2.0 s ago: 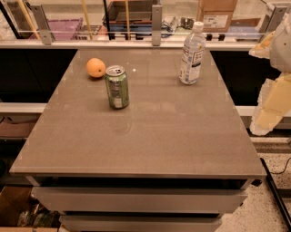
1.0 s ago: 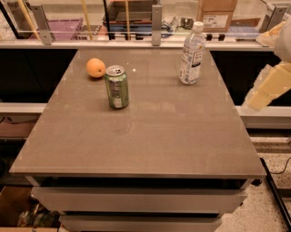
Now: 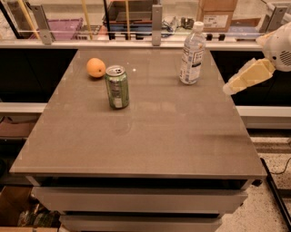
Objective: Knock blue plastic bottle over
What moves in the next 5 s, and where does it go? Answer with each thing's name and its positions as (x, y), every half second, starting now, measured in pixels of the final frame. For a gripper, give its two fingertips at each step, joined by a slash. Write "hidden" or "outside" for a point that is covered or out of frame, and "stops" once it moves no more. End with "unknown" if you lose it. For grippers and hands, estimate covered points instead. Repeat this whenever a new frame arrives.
robot gripper: (226, 91)/(257, 41) (218, 81)/(250, 38) (210, 71)/(242, 35) (207, 69)/(239, 36) (201, 66)/(231, 37) (193, 62)/(220, 39) (191, 61)/(216, 40) (187, 64)/(210, 39) (183, 65)/(205, 39) (179, 65)/(201, 40) (176, 65)/(196, 41)

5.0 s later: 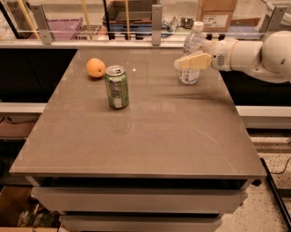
clear plastic water bottle: (192, 55) (191, 55) (189, 56) (188, 56) (188, 55) (190, 54) (194, 56) (200, 61) (208, 68) (204, 73) (196, 78)
robot gripper: (176, 65)/(196, 41) (176, 62)/(192, 44) (177, 60)/(188, 47) (177, 58)/(185, 49) (177, 58)/(185, 48) (180, 57)/(186, 47) (183, 59)/(188, 50) (187, 64)/(191, 54) (194, 71)/(197, 61) (190, 76)/(193, 66) (182, 82)/(185, 71)

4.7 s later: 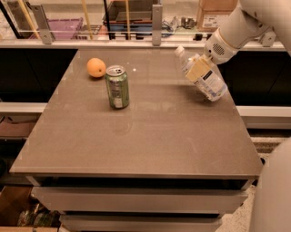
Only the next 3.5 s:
clear plastic water bottle: (203, 75) (192, 79) (185, 80) (181, 80) (178, 80) (176, 81) stops
robot gripper: (189, 78)/(192, 68) (179, 83)/(182, 72) (173, 84)/(176, 73) (168, 84)/(173, 73) (166, 84)/(171, 73) (164, 85)/(168, 74) (161, 87)/(168, 71) (160, 89)/(169, 66)

